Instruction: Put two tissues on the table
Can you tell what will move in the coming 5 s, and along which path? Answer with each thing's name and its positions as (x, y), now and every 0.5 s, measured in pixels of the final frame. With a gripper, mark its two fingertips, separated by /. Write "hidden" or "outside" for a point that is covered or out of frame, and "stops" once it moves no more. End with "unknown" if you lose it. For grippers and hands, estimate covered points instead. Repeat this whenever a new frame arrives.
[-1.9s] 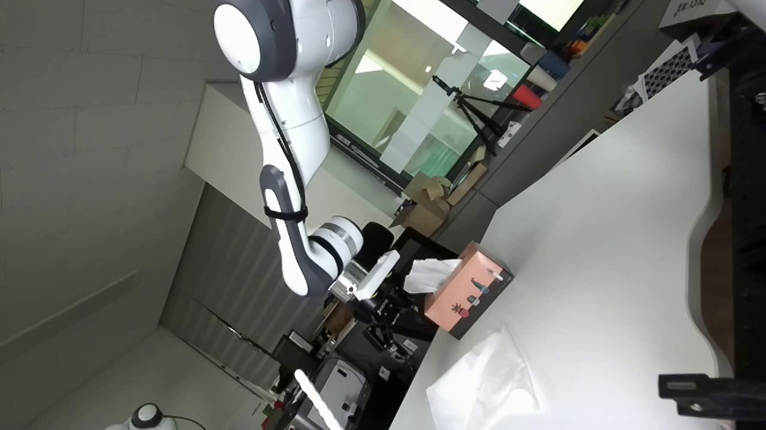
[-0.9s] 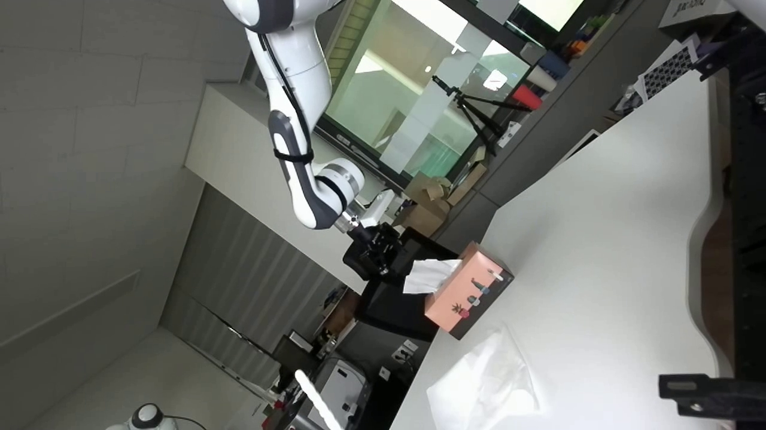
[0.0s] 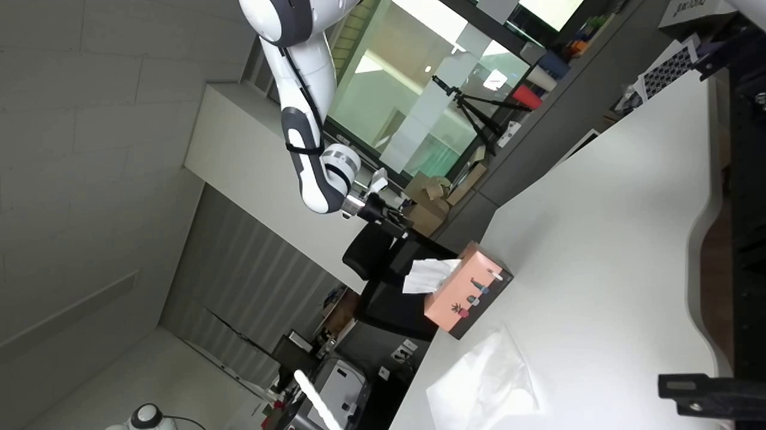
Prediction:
white tissue: (431, 276) (431, 276) (431, 276) (431, 276) (431, 276) (431, 276) (431, 276) (431, 276) (427, 274) (410, 277) (387, 281)
black robot gripper: (406, 241)/(419, 235) (406, 241)/(419, 235) (406, 245)/(419, 239) (410, 255)/(422, 250) (416, 268)/(426, 262) (421, 275)/(429, 268) (425, 281)/(431, 273) (424, 282)/(427, 278) (417, 273)/(418, 270) (393, 272)/(395, 270) (364, 275)/(366, 272)

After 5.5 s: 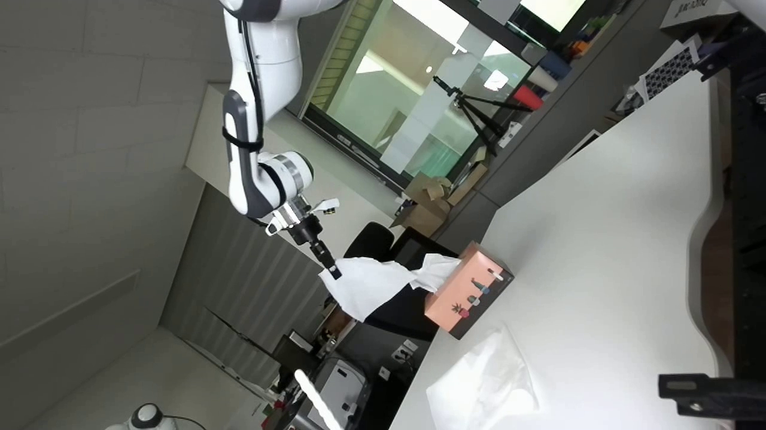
white tissue: (366, 285) (370, 315) (411, 316) (426, 318) (424, 319) (428, 321) (424, 350) (444, 369) (459, 381) (466, 384) (464, 388)
black robot gripper: (337, 277)/(340, 275) (348, 297)/(351, 294) (379, 289)/(381, 286) (393, 294)/(395, 291) (391, 294)/(394, 291) (392, 297)/(395, 295) (391, 312)/(394, 309) (408, 330)/(410, 327) (423, 344)/(426, 341) (424, 343)/(430, 338) (417, 345)/(426, 336)

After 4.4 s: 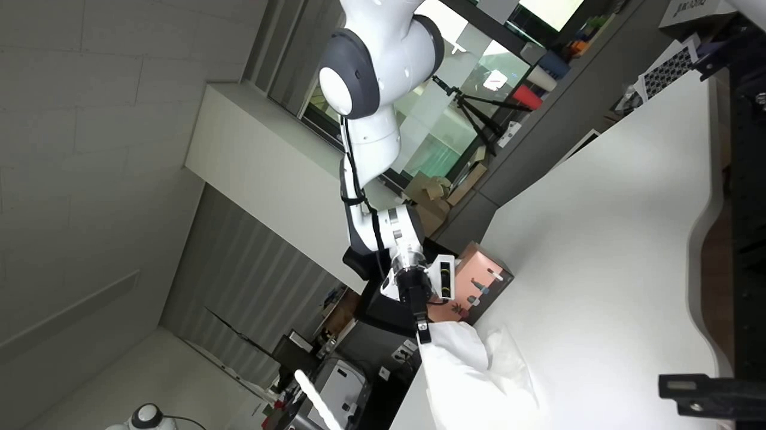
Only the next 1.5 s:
black robot gripper: (425, 343)/(431, 338) (418, 344)/(427, 336) (411, 351)/(420, 336) (407, 356)/(414, 337)

